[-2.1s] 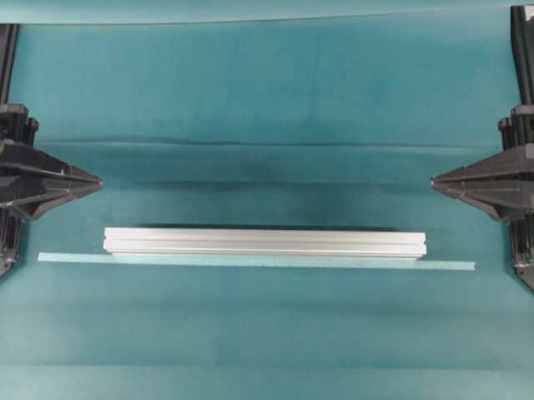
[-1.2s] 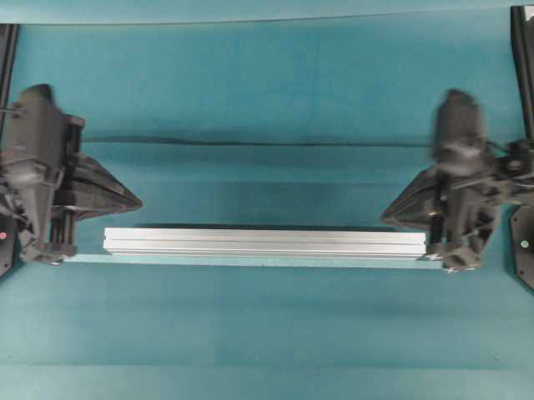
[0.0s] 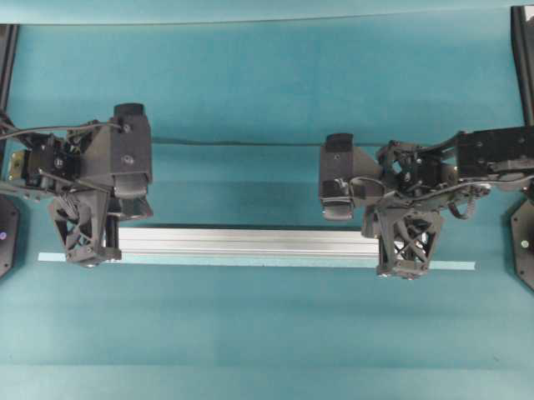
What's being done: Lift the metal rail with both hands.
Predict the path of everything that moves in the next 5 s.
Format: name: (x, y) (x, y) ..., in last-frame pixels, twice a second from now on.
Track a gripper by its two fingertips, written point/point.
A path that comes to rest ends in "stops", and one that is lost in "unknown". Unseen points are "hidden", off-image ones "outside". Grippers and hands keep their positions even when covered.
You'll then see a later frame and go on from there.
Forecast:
silver metal rail: (264, 244) (264, 244) (264, 244) (264, 244) (264, 244) (264, 244) (265, 243) (266, 239) (265, 226) (264, 210) (266, 189)
robot's left gripper: (165, 215)/(165, 215) (163, 202)/(161, 257) (176, 209)/(174, 265) (192, 217)/(190, 270) (195, 222)/(193, 273) (195, 225)/(193, 272) (196, 239)/(195, 258) (192, 233)/(191, 253) (184, 219)/(183, 241) (172, 204)/(171, 228) (168, 183)/(168, 208)
robot's right gripper: (360, 240)/(361, 231) (349, 256)/(350, 201) (340, 260)/(342, 208) (336, 271)/(336, 220) (337, 274)/(337, 225) (338, 272)/(339, 229) (340, 260)/(342, 239) (343, 258)/(344, 237) (358, 246)/(360, 223) (363, 235)/(365, 210) (374, 217)/(375, 190)

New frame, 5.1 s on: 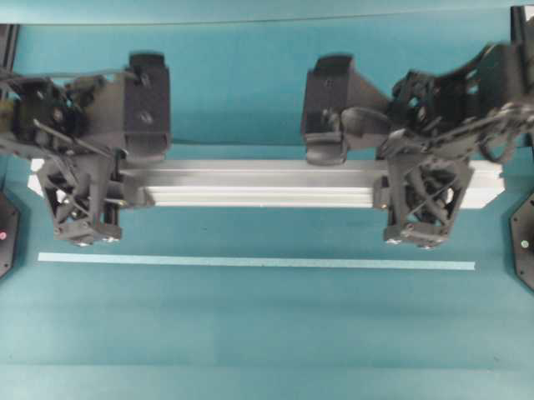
silver metal rail: (266, 184) (267, 165) (268, 157) (269, 160) (271, 174) (270, 194) (268, 213) (267, 225) (266, 237) (265, 243) (264, 244)
robot's left gripper: (167, 178)/(167, 203) (172, 155)/(173, 184) (173, 150)/(174, 180) (173, 148)/(174, 178) (181, 173)/(182, 199) (183, 192)/(184, 215) (192, 206)/(193, 228) (193, 219)/(193, 239) (197, 232)/(198, 251) (195, 236)/(196, 255) (198, 237)/(199, 256)
robot's right gripper: (376, 212)/(378, 183) (383, 198)/(386, 168) (386, 190)/(389, 159) (385, 187)/(389, 156) (372, 203)/(375, 174) (355, 219)/(358, 194) (349, 231)/(352, 208) (340, 242)/(342, 221) (340, 254)/(342, 233) (337, 258)/(339, 238) (335, 259)/(337, 238)

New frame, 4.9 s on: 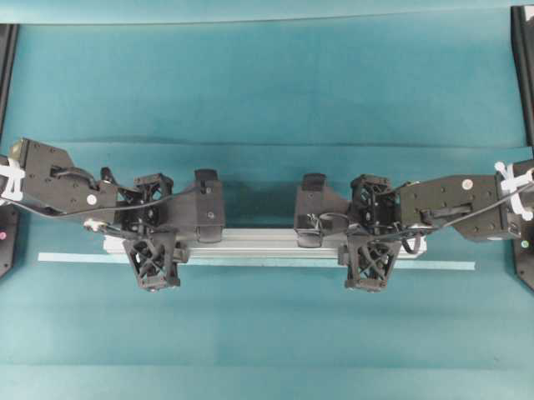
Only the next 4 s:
robot's left gripper: (198, 237)/(199, 256) (195, 237)/(195, 256) (195, 237)/(195, 256) (196, 221)/(194, 271) (191, 196)/(189, 253) (172, 177)/(168, 239) (148, 160)/(143, 227) (130, 141)/(124, 214) (126, 139)/(120, 212)
robot's right gripper: (336, 259)/(338, 238) (335, 260)/(337, 239) (331, 278)/(338, 233) (331, 275)/(338, 229) (327, 240)/(337, 190) (328, 219)/(337, 165) (352, 207)/(358, 149) (390, 197)/(393, 135) (424, 193)/(424, 128)

